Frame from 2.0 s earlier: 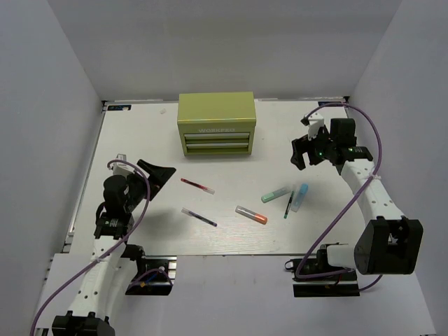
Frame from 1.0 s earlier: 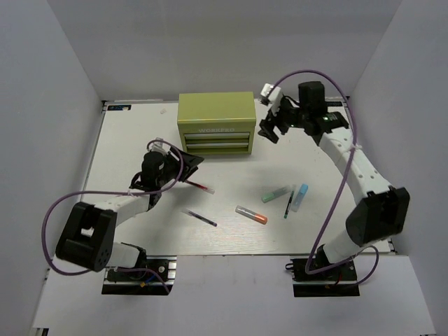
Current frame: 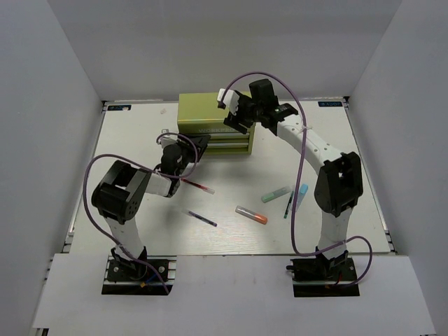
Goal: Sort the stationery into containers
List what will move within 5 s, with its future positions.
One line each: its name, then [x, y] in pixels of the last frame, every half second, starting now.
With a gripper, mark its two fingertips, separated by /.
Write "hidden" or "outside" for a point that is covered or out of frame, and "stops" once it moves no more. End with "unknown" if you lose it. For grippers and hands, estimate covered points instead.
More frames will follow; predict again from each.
robot's left gripper: [206, 144]/[209, 136] [211, 140]/[213, 134] [211, 141]/[212, 134] [215, 140]/[217, 133] [216, 137]/[217, 131] [217, 134]/[217, 131] [217, 134]/[217, 133] [216, 138]/[217, 136] [217, 147]/[217, 146] [213, 157]/[218, 148] [212, 159]/[219, 151]
robot's right gripper: [231, 125]/[236, 109] [232, 124]/[236, 111] [232, 124]/[236, 111] [232, 124]/[236, 111] [232, 123]/[236, 110] [232, 123]/[236, 110] [232, 124]/[236, 111] [233, 124]/[236, 111] [233, 124]/[236, 111] [233, 127]/[239, 107] [246, 146]/[251, 125]

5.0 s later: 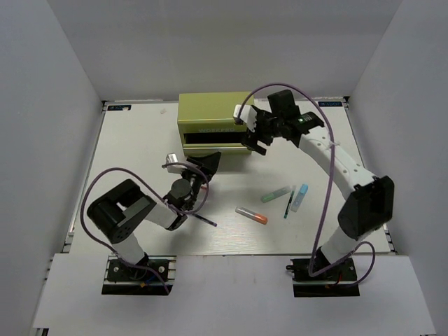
green highlighter: [276, 194] [276, 194] [276, 194] [276, 194] [271, 174] [247, 135] [224, 134] hidden hidden hidden hidden
robot's left gripper: [213, 160]/[219, 152] [208, 174]/[208, 174] [200, 194]/[215, 196] [198, 188]/[214, 194] [202, 189]/[219, 199] [207, 191]/[225, 186] [209, 192]/[223, 178] [220, 192]/[236, 179] [247, 189]/[254, 196] [253, 207]/[255, 224] [256, 211]/[256, 216]
robot's right gripper: [248, 148]/[253, 127] [268, 194]/[269, 183] [276, 209]/[272, 193] [272, 200]/[269, 191] [272, 195]/[270, 190] [236, 135]/[236, 128] [217, 134]/[218, 128] [219, 139]/[220, 128] [260, 151]/[264, 145] [286, 161]/[301, 151] [294, 161]/[310, 153]

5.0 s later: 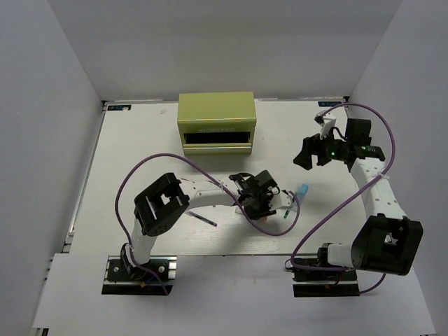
orange highlighter: [251, 215] [242, 207] hidden hidden hidden hidden hidden [232, 134] stops
robot's left gripper: [256, 210]/[257, 218] [247, 202]/[248, 208] [241, 146]/[242, 151] [232, 124]/[234, 130] [228, 128]/[229, 133] [227, 125]/[231, 139] [228, 122]/[235, 144] [208, 127]/[226, 144] [186, 188]/[206, 185] [183, 196]/[201, 186] [184, 197]/[202, 187]
robot's right gripper: [294, 160]/[310, 152] [298, 164]/[313, 156] [298, 166]/[312, 156] [299, 168]/[311, 158] [299, 169]/[310, 158] [298, 171]/[310, 159] [299, 171]/[310, 159] [308, 193]/[308, 185] [312, 206]/[308, 192] [306, 209]/[300, 196] [302, 209]/[295, 196]

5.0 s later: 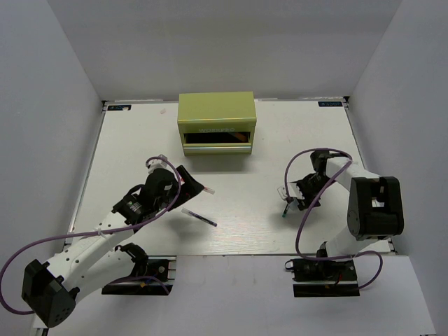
blue highlighter: [298, 197] [297, 197] [294, 193] [274, 154] [226, 134] [222, 139] hidden hidden hidden hidden hidden
green pen: [290, 201] [288, 200] [281, 196] stops
robot's left gripper: [184, 197]/[202, 187] [184, 198]/[202, 188] [185, 199]/[202, 187] [187, 203]/[201, 187] [186, 211]/[199, 194] [186, 211]/[199, 194] [191, 209]/[199, 199] [190, 212]/[202, 197] [201, 197]/[212, 184] [210, 180]/[220, 168] [217, 165]/[220, 157]
robot's right gripper: [301, 209]/[294, 196] [301, 205]/[296, 198] [301, 205]/[297, 200] [267, 156]/[265, 150] [217, 131]/[218, 125] [214, 137]/[215, 124] [216, 152]/[216, 152] [217, 152]/[217, 152] [221, 138]/[221, 138] [226, 139]/[226, 139] [230, 123]/[234, 111]

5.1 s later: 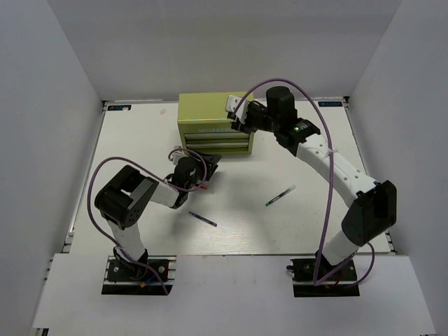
robot's left gripper: [217, 164]/[220, 155] [216, 150]/[219, 140] [217, 145]/[220, 136] [217, 143]/[218, 139] [217, 144]/[217, 140] [216, 155]/[217, 151] [212, 159]/[215, 151] [213, 168]/[220, 158] [190, 196]/[204, 181] [182, 206]/[198, 190] [182, 206]/[196, 189]
robot's right gripper: [230, 122]/[234, 109] [230, 125]/[235, 108] [231, 126]/[237, 108] [232, 126]/[237, 108] [232, 126]/[237, 108] [232, 126]/[237, 108] [232, 129]/[239, 108] [251, 163]/[253, 142] [276, 211]/[268, 197] [278, 205]/[270, 193] [276, 197]/[275, 195]

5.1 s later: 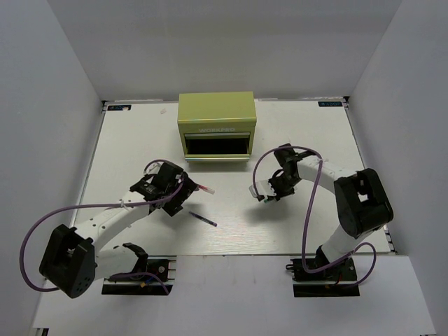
green pen: [280, 195] [247, 167] hidden hidden hidden hidden hidden hidden hidden hidden hidden
red pen: [197, 186] [197, 186] [197, 186] [197, 186] [197, 186] [198, 181] [202, 169] [216, 154] [221, 150] hidden hidden
robot's left gripper: [182, 206]/[197, 189] [186, 204]/[201, 187] [186, 197]/[201, 182] [189, 193]/[203, 180] [192, 189]/[200, 181] [194, 189]/[195, 188] [200, 167]/[201, 166] [214, 153]/[215, 151] [218, 153]/[221, 139] [211, 147]/[217, 132] [167, 199]/[178, 187]
robot's right gripper: [276, 197]/[275, 196] [240, 148]/[240, 147] [217, 144]/[217, 143] [223, 152]/[223, 140] [239, 162]/[240, 148] [245, 162]/[248, 149] [253, 166]/[257, 152] [259, 164]/[265, 150] [258, 170]/[267, 148] [252, 180]/[253, 170] [218, 219]/[216, 208]

